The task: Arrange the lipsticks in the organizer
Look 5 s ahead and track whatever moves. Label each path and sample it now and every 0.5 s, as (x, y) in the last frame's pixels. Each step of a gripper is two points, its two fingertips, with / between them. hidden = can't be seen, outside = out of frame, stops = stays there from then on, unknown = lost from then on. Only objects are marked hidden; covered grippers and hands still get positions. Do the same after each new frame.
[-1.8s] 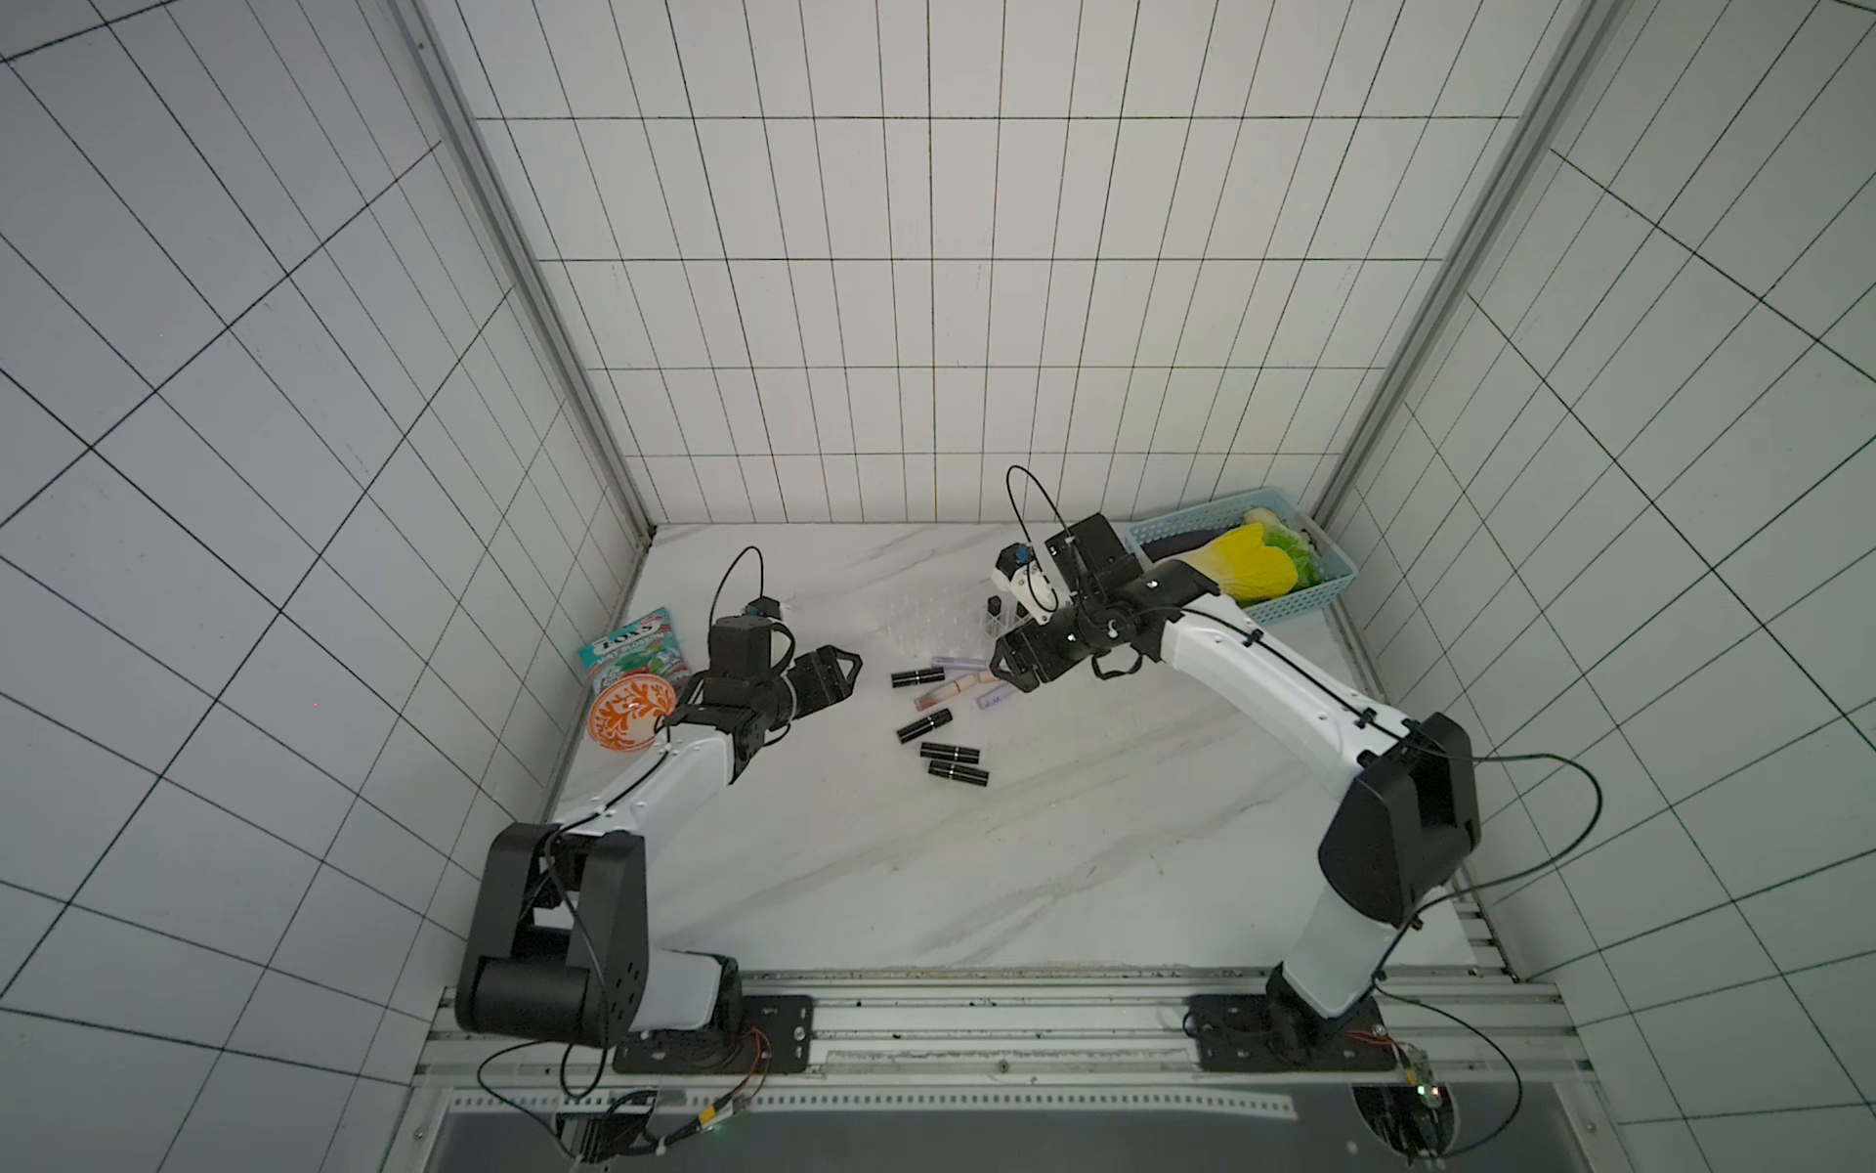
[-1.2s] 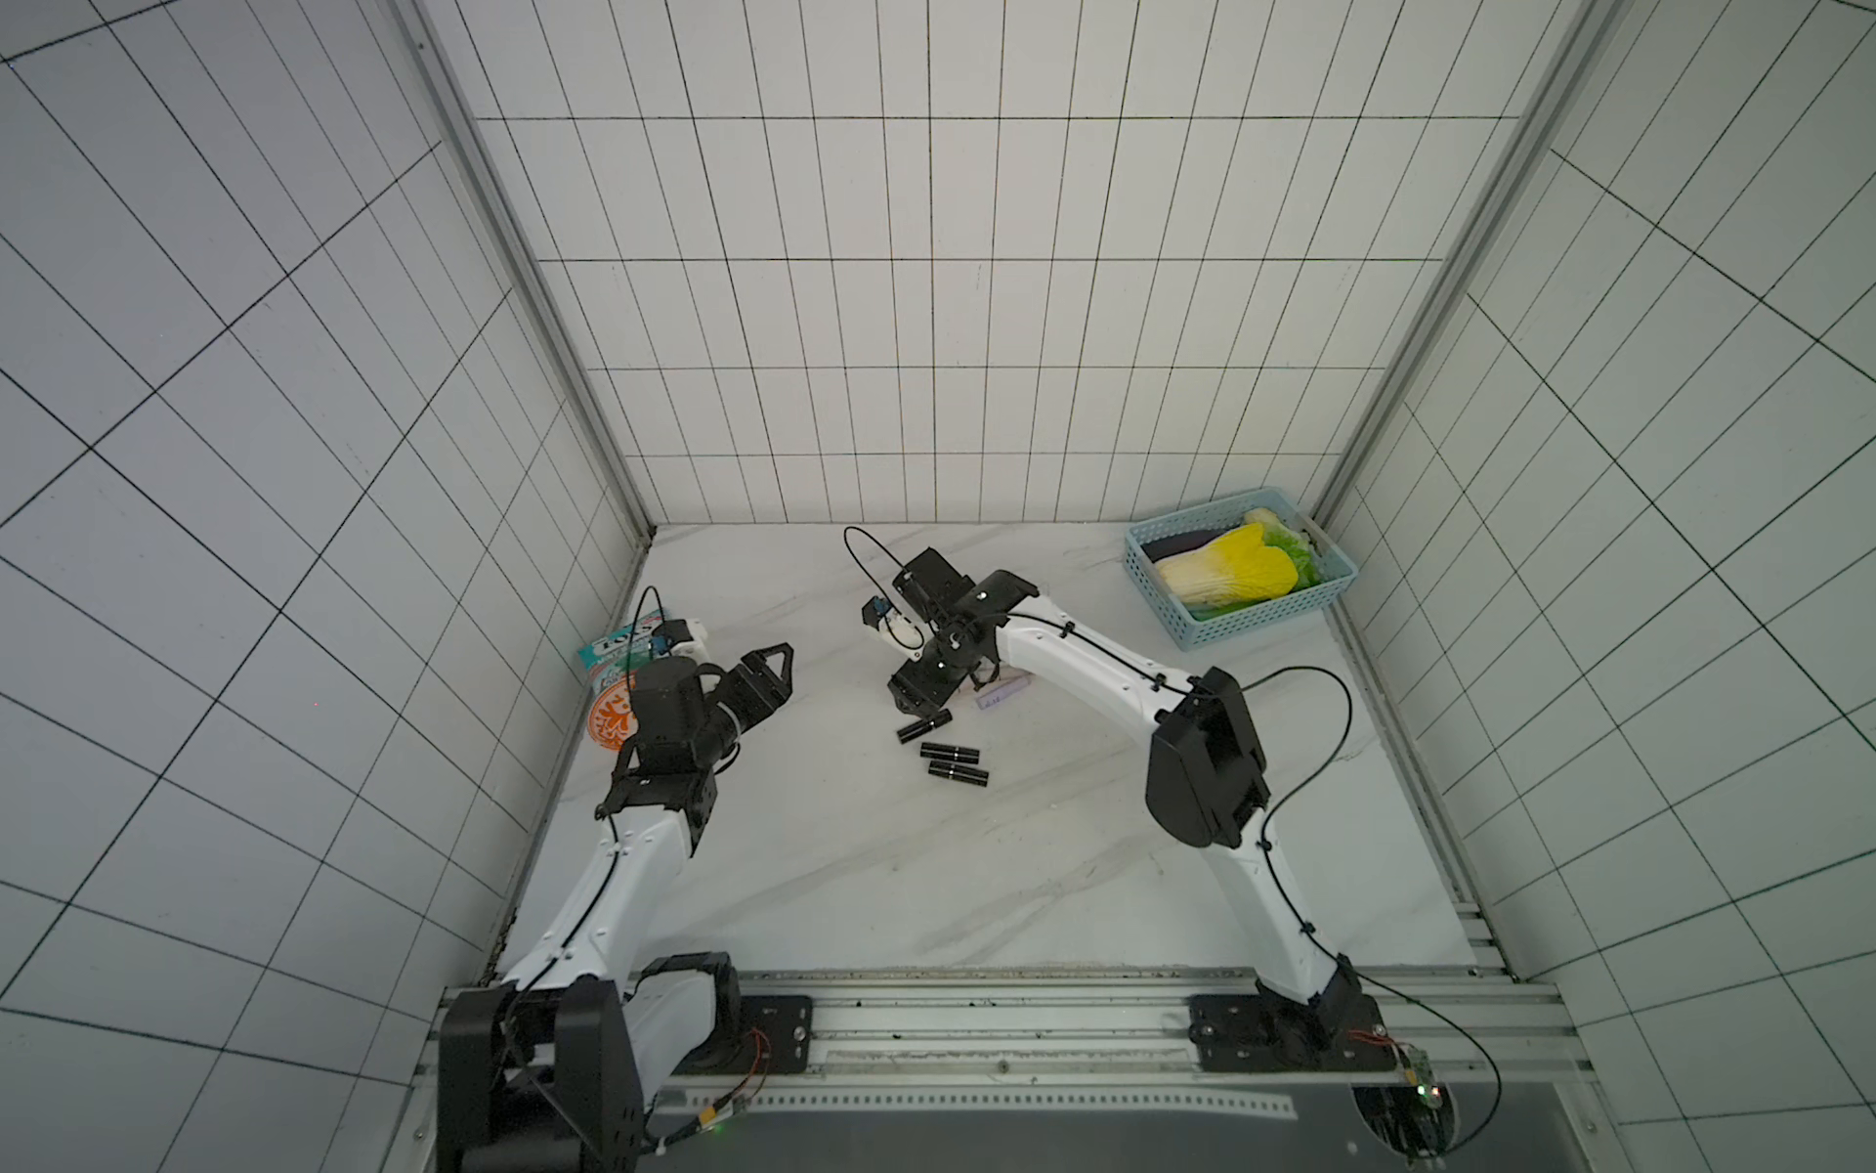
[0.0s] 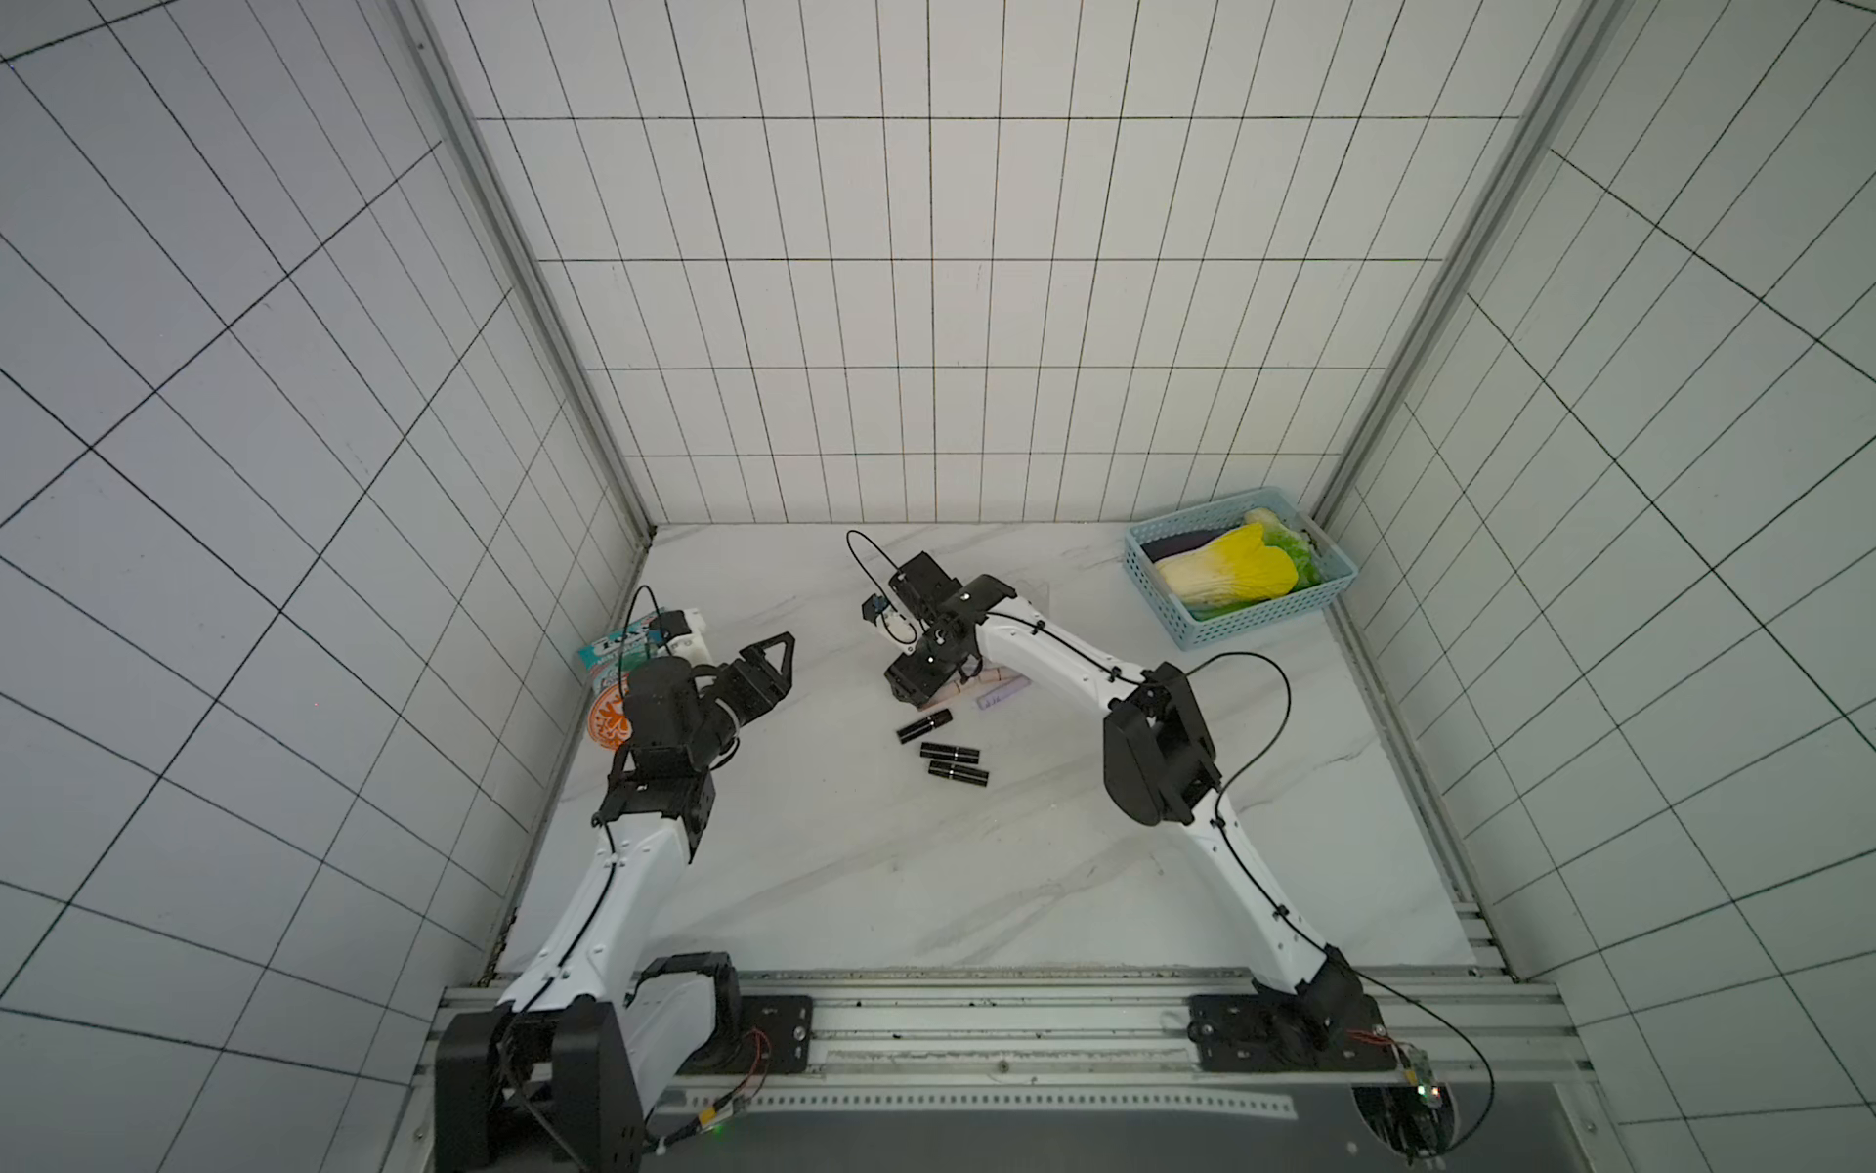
robot's left gripper: (754, 664)/(788, 642) (755, 662)/(789, 641) (801, 667)/(839, 654) (855, 709)/(909, 705) (874, 695)/(919, 697) (882, 693)/(922, 699) (894, 687)/(932, 695) (896, 694)/(931, 703) (896, 682)/(931, 693) stops
robot's right gripper: (899, 694)/(926, 665) (894, 690)/(920, 663) (901, 674)/(931, 644) (1015, 672)/(1055, 646) (1035, 707)/(1073, 686) stops

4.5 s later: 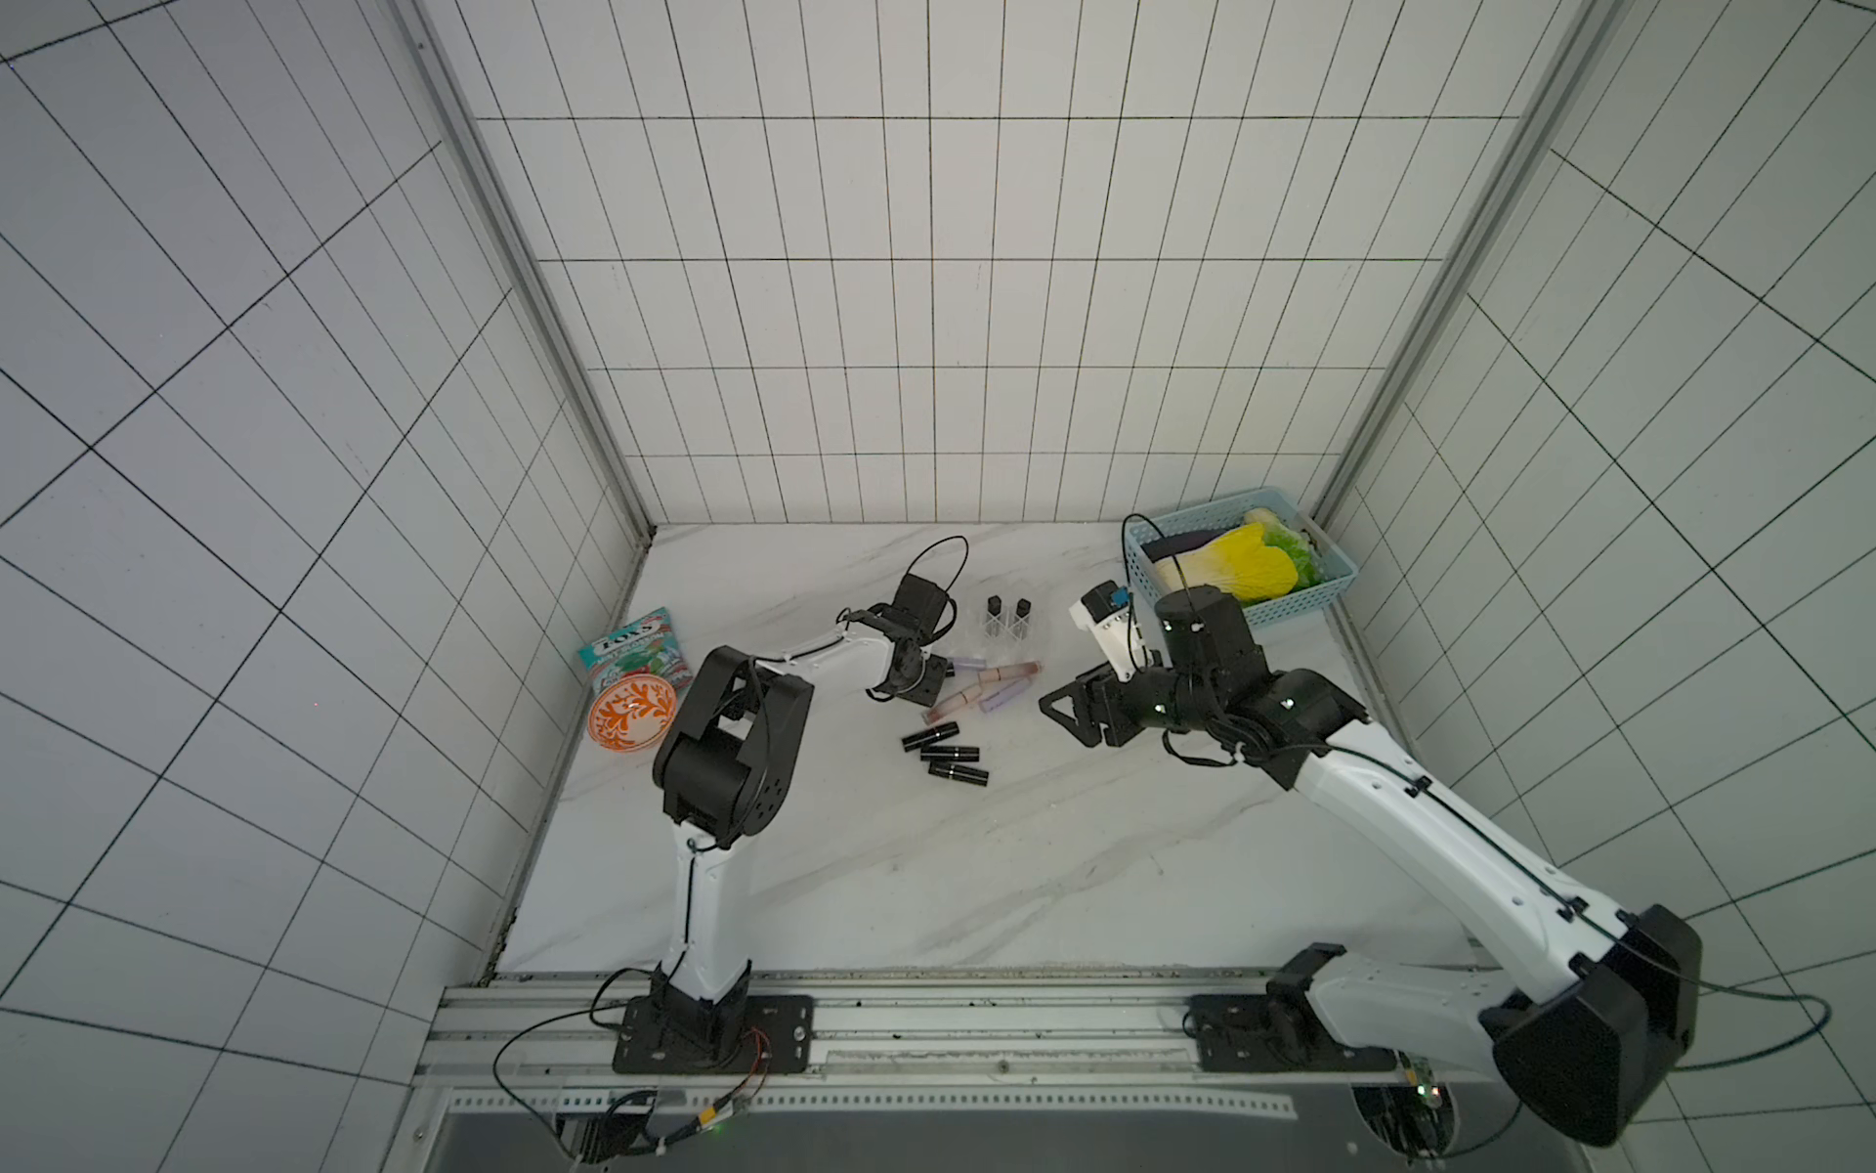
black lipstick: (935, 680) (935, 680) (941, 677) (941, 680) (944, 680) (941, 689) (920, 686) (903, 680) (940, 662) (973, 655) (1002, 664)
robot's left gripper: (901, 679)/(931, 689) (890, 670)/(933, 686) (907, 647)/(950, 662) (910, 653)/(965, 666) (907, 665)/(965, 677) (905, 665)/(963, 677) (877, 674)/(932, 683) (891, 677)/(911, 680) (889, 685)/(898, 687) (987, 645)/(993, 647) (1013, 657)/(1016, 660)
robot's right gripper: (1041, 705)/(1077, 684) (1041, 711)/(1076, 690) (1040, 711)/(1075, 691) (1040, 712)/(1074, 692) (1039, 712)/(1073, 692) (1039, 712)/(1073, 693) (1039, 712)/(1073, 693) (1039, 712)/(1073, 693) (1046, 711)/(1079, 691) (1068, 690)/(1095, 669) (1052, 645)/(1069, 633)

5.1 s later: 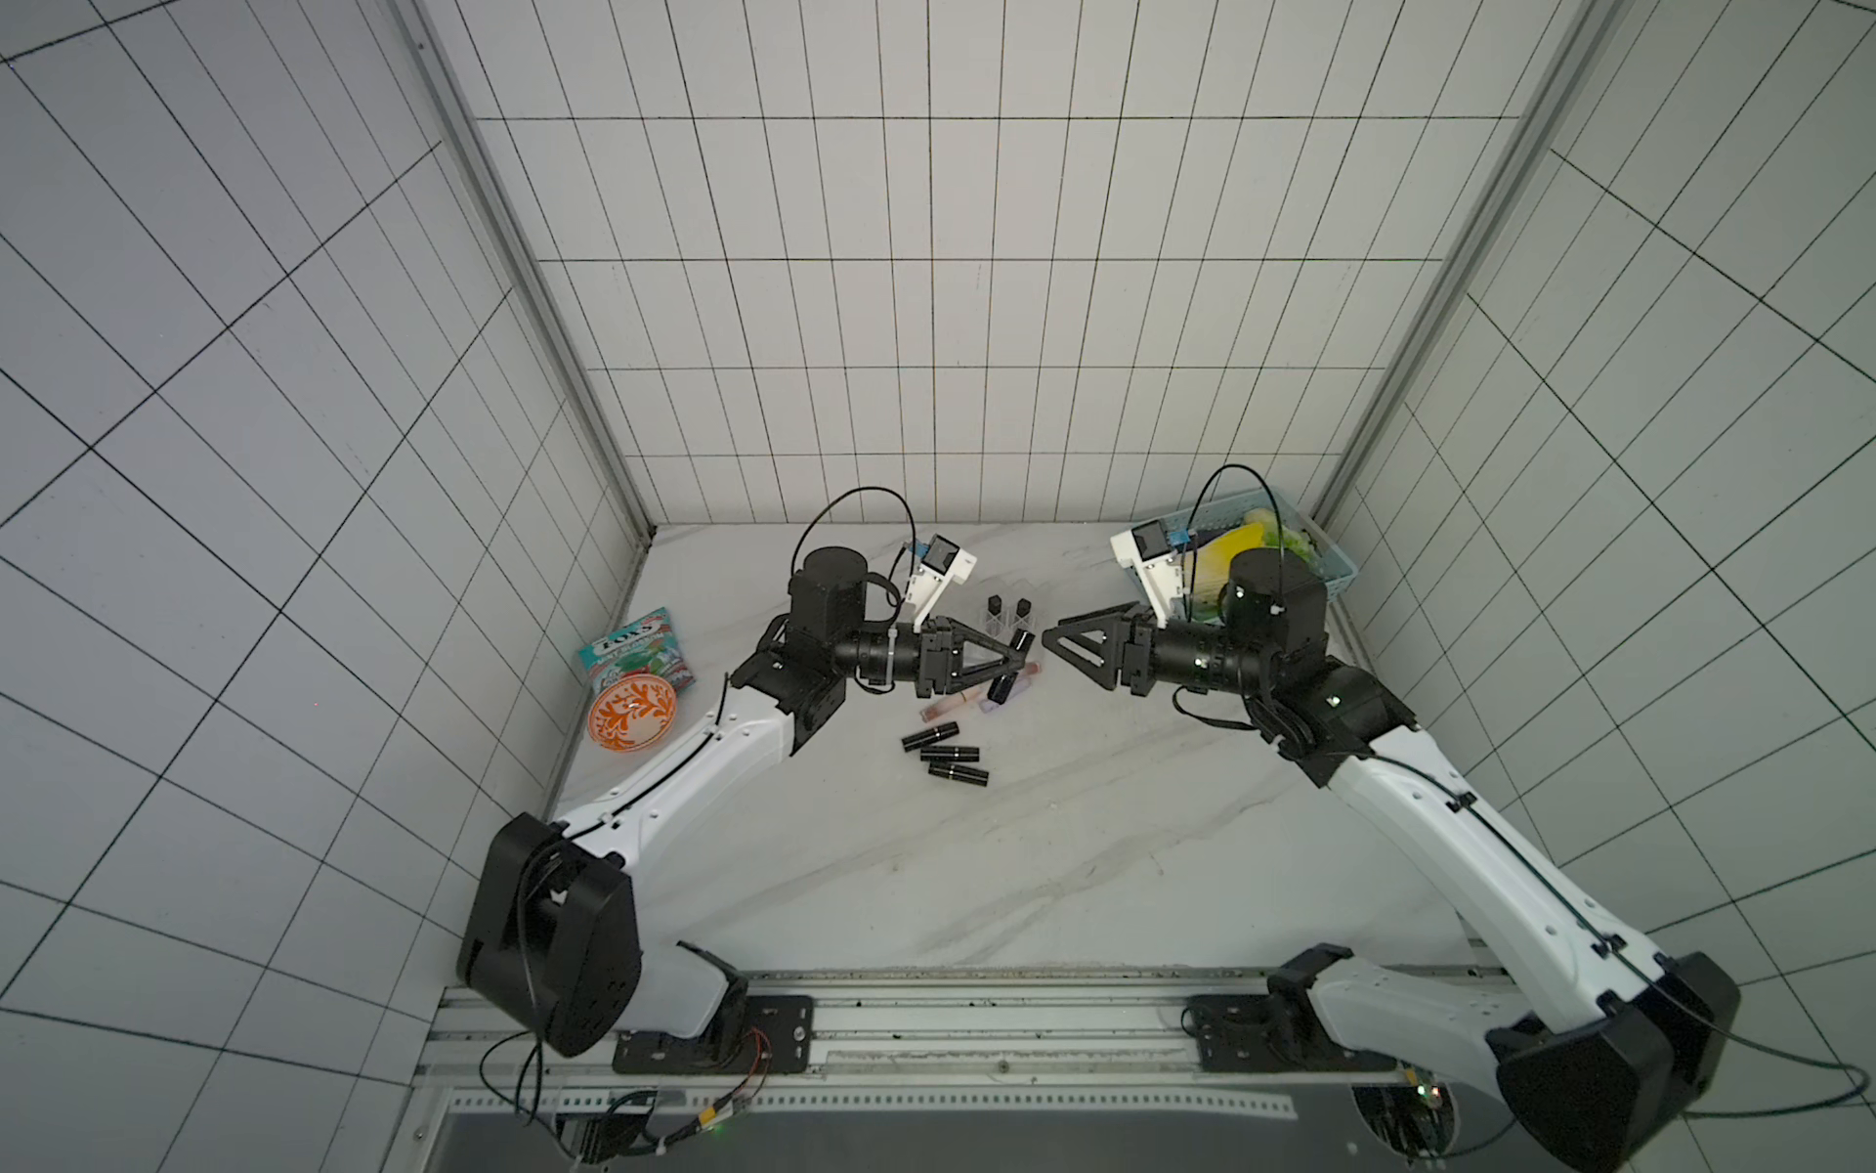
black lipstick: (1008, 666) (1012, 670) (1018, 670) (1030, 653) (1062, 577) (1080, 529) (1073, 529) (1065, 532) (1060, 534) (1022, 528) (967, 519)
robot's left gripper: (1018, 658)/(1020, 661) (1025, 661)/(1027, 664) (1025, 661)/(1027, 664) (1007, 617)/(1026, 640) (1004, 557)/(1024, 586) (1020, 554)/(1038, 589) (1023, 539)/(1043, 569) (1029, 538)/(1042, 556) (1031, 533)/(1037, 542) (1010, 534)/(1018, 541) (918, 526)/(931, 528)
robot's right gripper: (1044, 636)/(1058, 627) (1013, 623)/(1023, 617) (1006, 633)/(1012, 631) (1023, 609)/(1028, 607) (1109, 486)/(1112, 484) (1117, 476)/(1115, 476) (1104, 485)/(1100, 485) (1093, 487)/(1089, 488) (1090, 488)/(1087, 488) (1079, 515)/(1088, 520) (1168, 540)/(1230, 544)

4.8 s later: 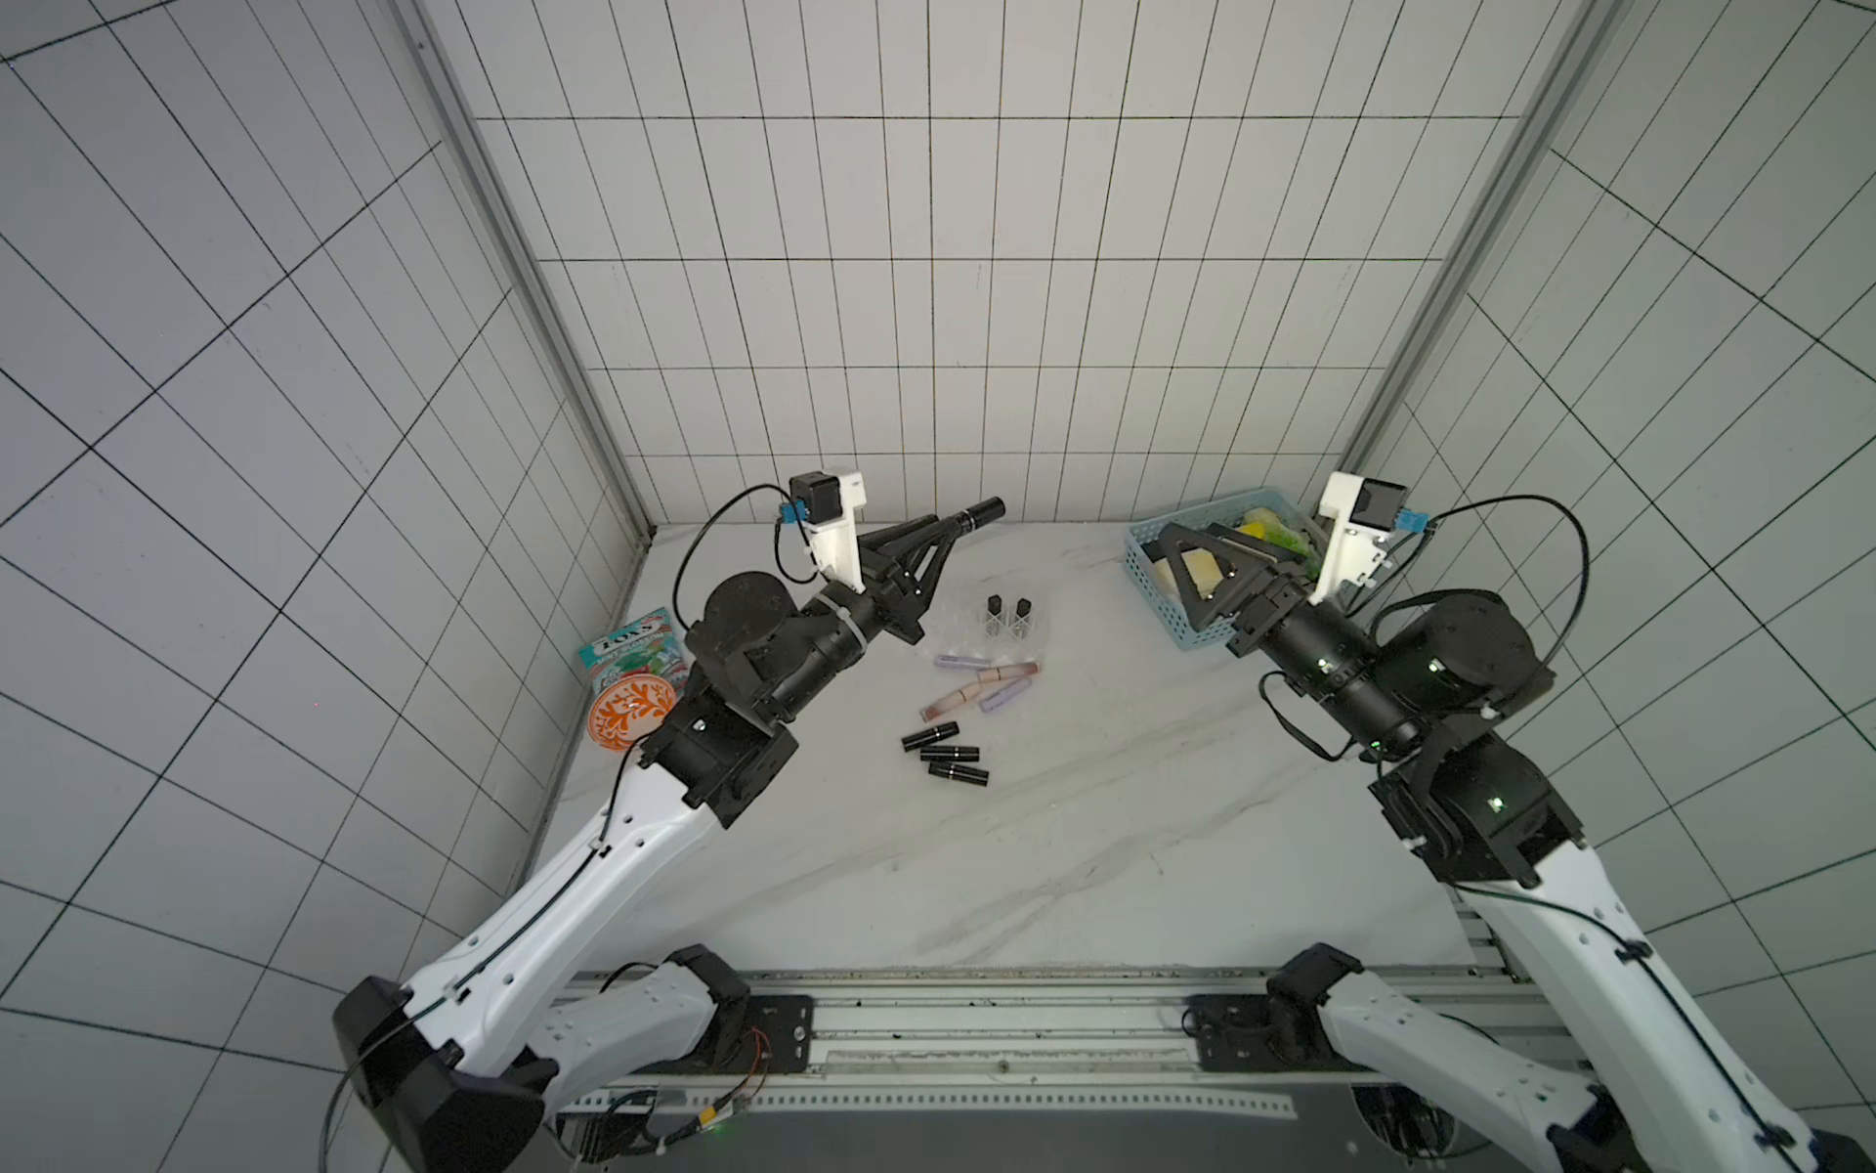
black lipstick: (967, 519) hidden hidden hidden hidden hidden hidden hidden (970, 610) stops
robot's left gripper: (937, 522)/(949, 526) (927, 556)/(940, 559) (943, 555)/(954, 558) (951, 575)/(961, 578) (960, 579)/(970, 582) (960, 586)/(970, 590) (954, 585)/(985, 598) (885, 591)/(942, 599) (836, 649)/(889, 641) (811, 647)/(858, 633) (812, 644)/(857, 630)
robot's right gripper: (1161, 526)/(1203, 529) (1153, 564)/(1224, 570) (1154, 567)/(1222, 574) (1145, 569)/(1208, 575) (1143, 569)/(1203, 573) (1142, 569)/(1201, 573) (1142, 568)/(1200, 573) (1106, 645)/(1156, 642) (1007, 787)/(1055, 758) (949, 771)/(990, 733) (948, 793)/(985, 756)

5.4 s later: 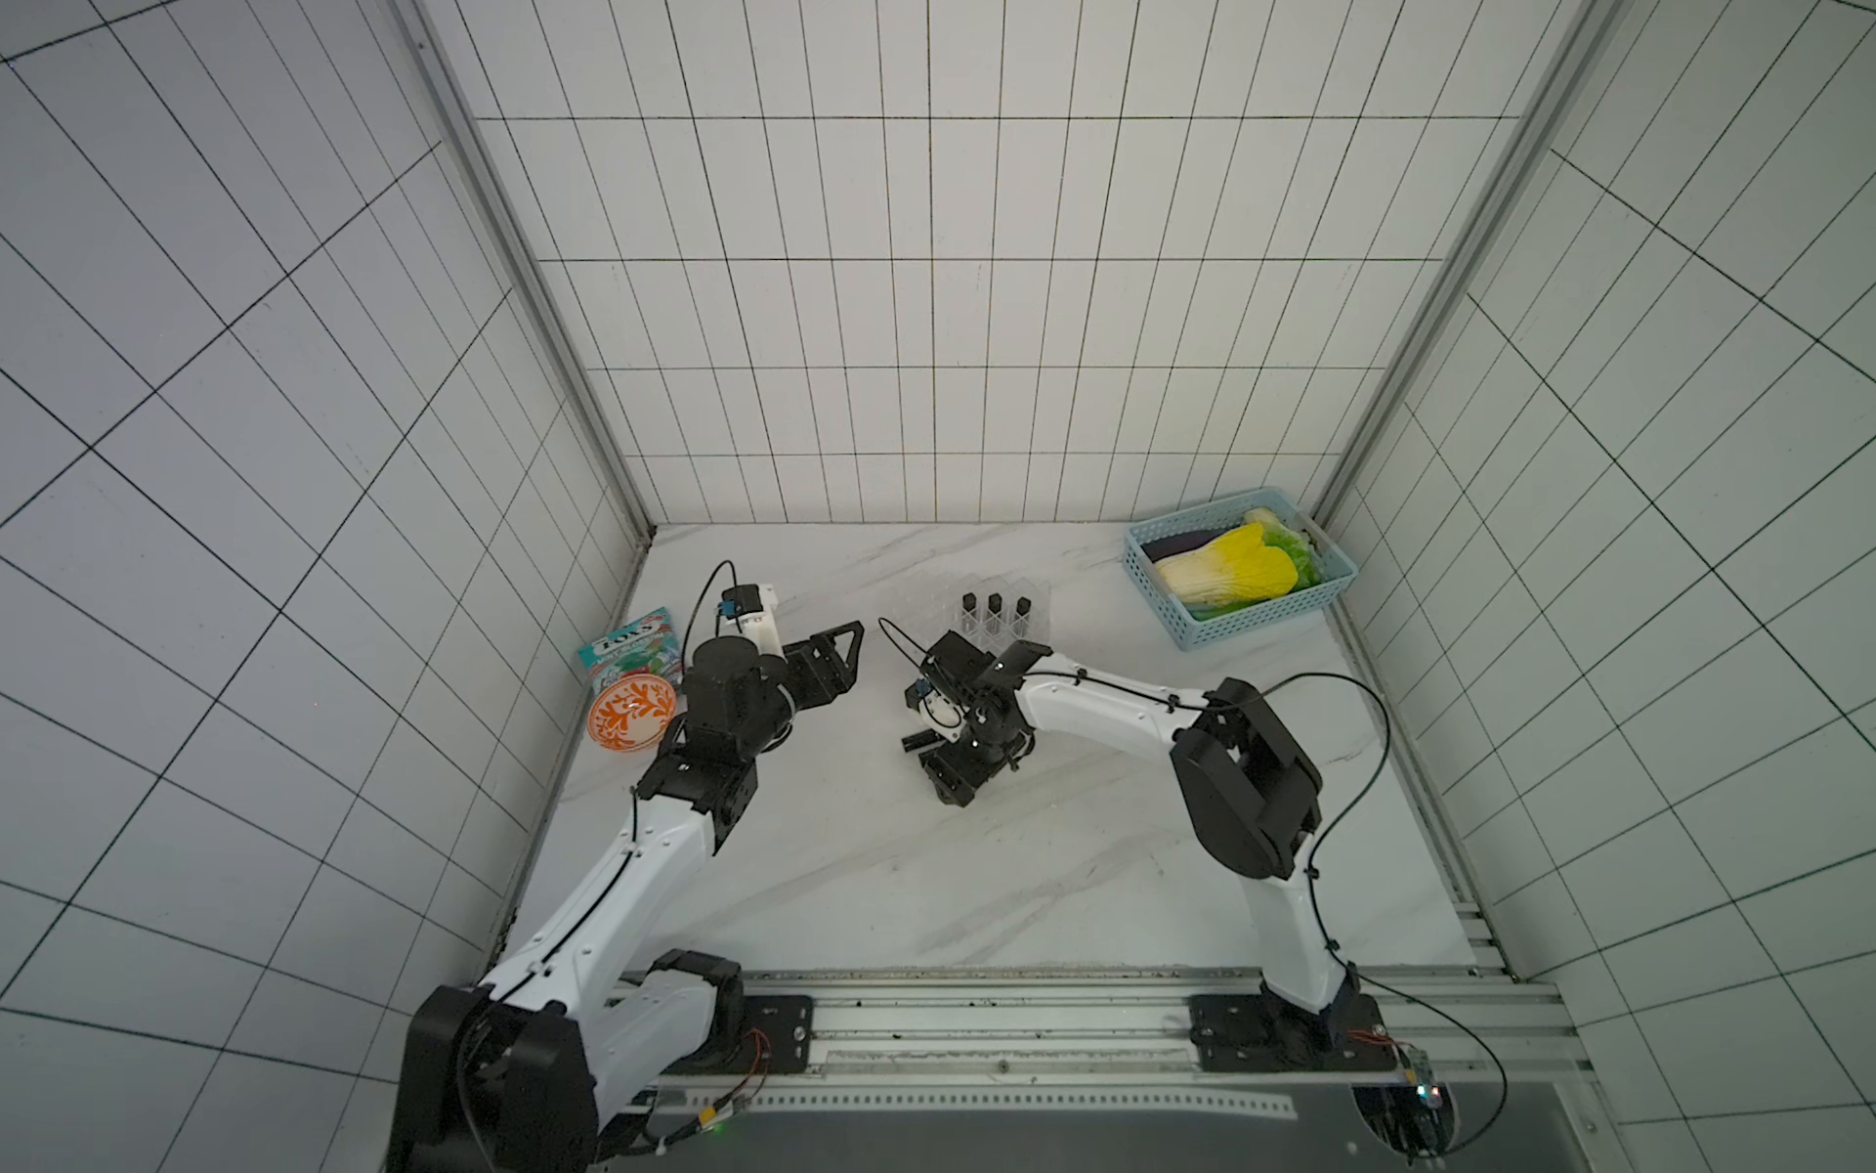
black lipstick: hidden hidden hidden hidden (993, 764) (1033, 801) (1033, 735) (1006, 649) (1011, 612) (1003, 609) (980, 594)
robot's left gripper: (812, 644)/(856, 630) (808, 642)/(852, 628) (797, 637)/(841, 624) (796, 639)/(841, 626) (838, 644)/(879, 636) (877, 752)/(911, 743) (895, 733)/(925, 728) (934, 666)/(950, 677) (968, 605)/(976, 621) stops
robot's right gripper: (943, 800)/(979, 765) (945, 802)/(971, 778) (961, 812)/(980, 795) (969, 805)/(981, 794) (1007, 763)/(1020, 753) (1026, 787)/(1037, 778) (1030, 743)/(1042, 740) (1020, 619)/(1026, 619) (1033, 588)/(1035, 590) (1021, 589)/(1021, 590) (1009, 594)/(1014, 598)

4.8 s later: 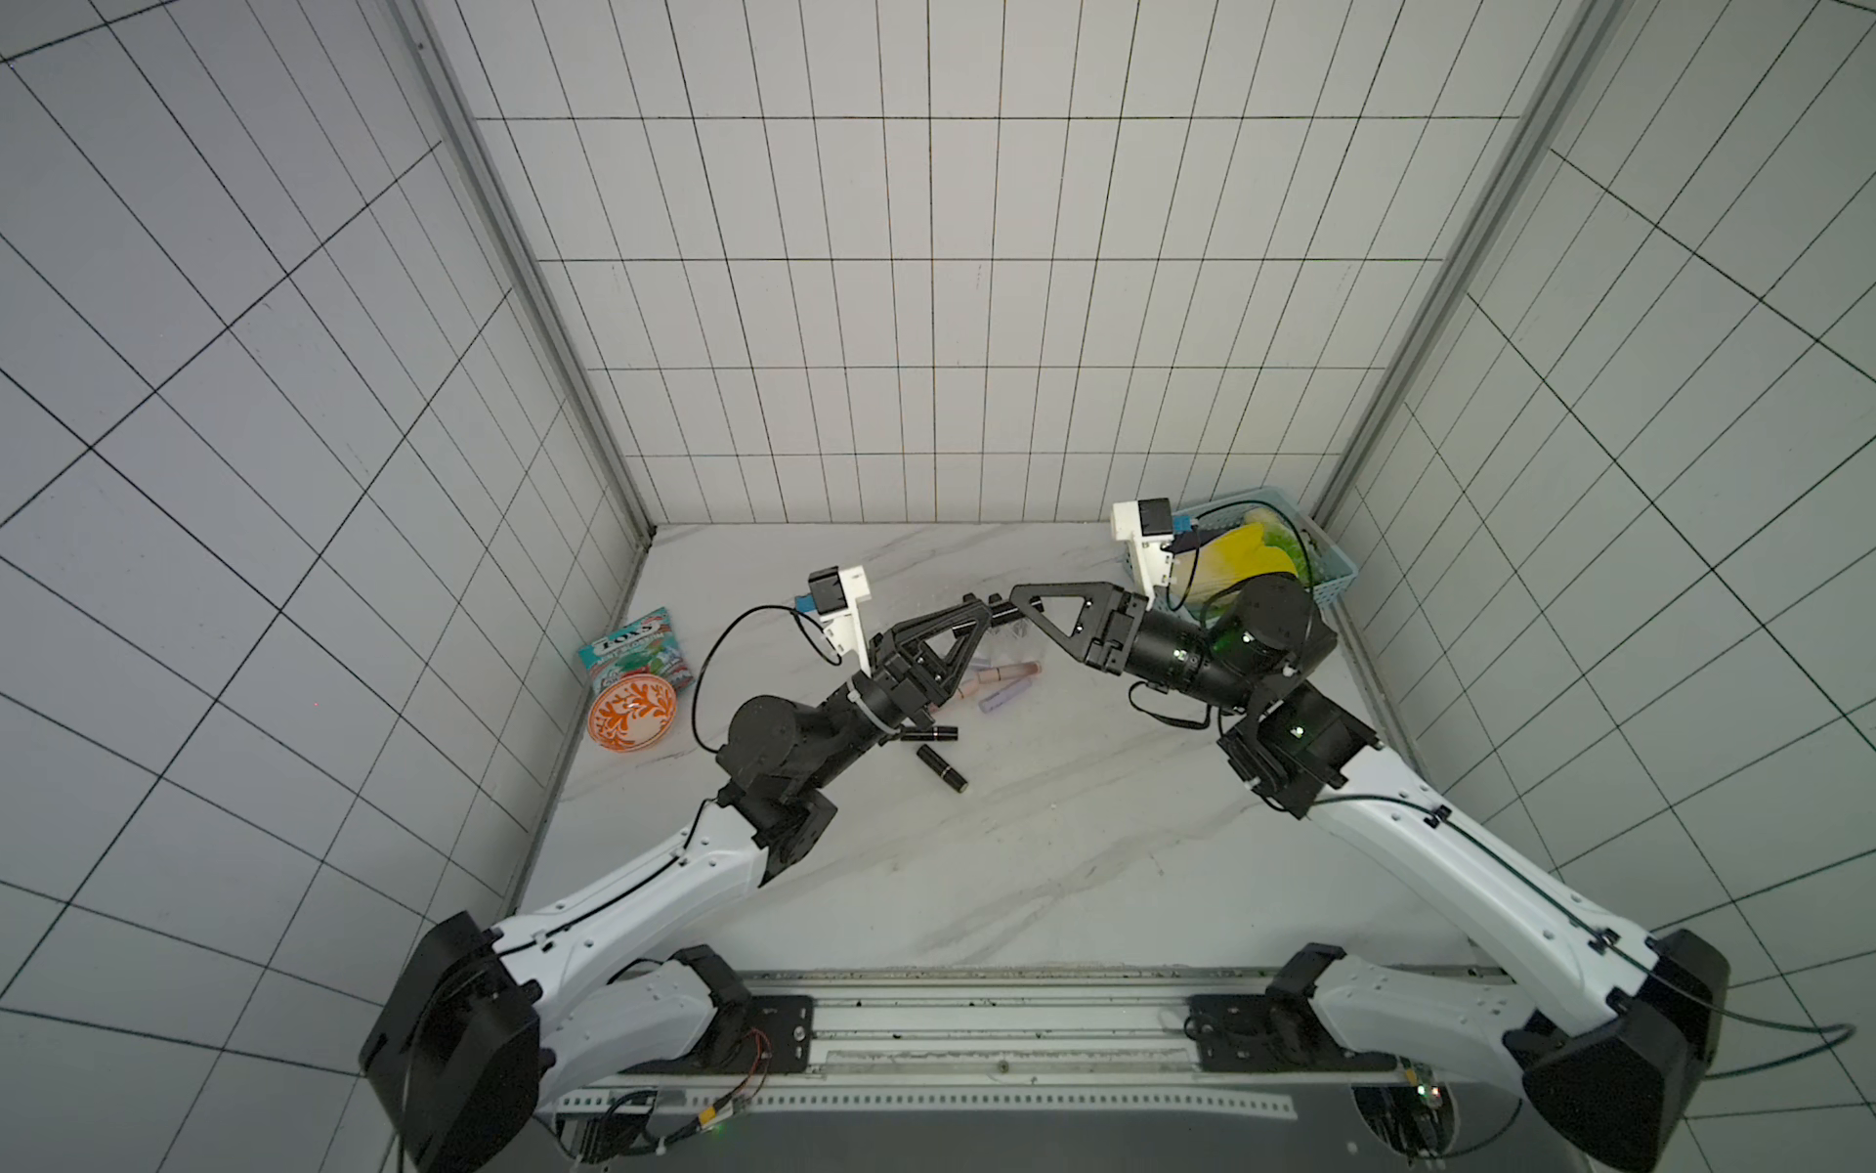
black lipstick: (997, 616) (955, 562) (939, 563) hidden hidden hidden hidden (941, 610) stops
robot's left gripper: (981, 606)/(984, 609) (952, 564)/(959, 566) (914, 567)/(923, 567) (921, 577)/(930, 577) (929, 570)/(938, 571) (938, 581)/(947, 583) (928, 590)/(945, 593) (905, 581)/(957, 587) (795, 647)/(852, 633) (774, 655)/(822, 633) (775, 651)/(821, 630)
robot's right gripper: (1011, 592)/(1012, 593) (1067, 606)/(1102, 606) (1120, 638)/(1187, 639) (1115, 653)/(1184, 653) (1108, 655)/(1177, 655) (1106, 657)/(1174, 655) (1105, 658)/(1172, 656) (1089, 675)/(1155, 670) (1020, 721)/(1074, 705) (944, 761)/(990, 733) (932, 783)/(971, 756)

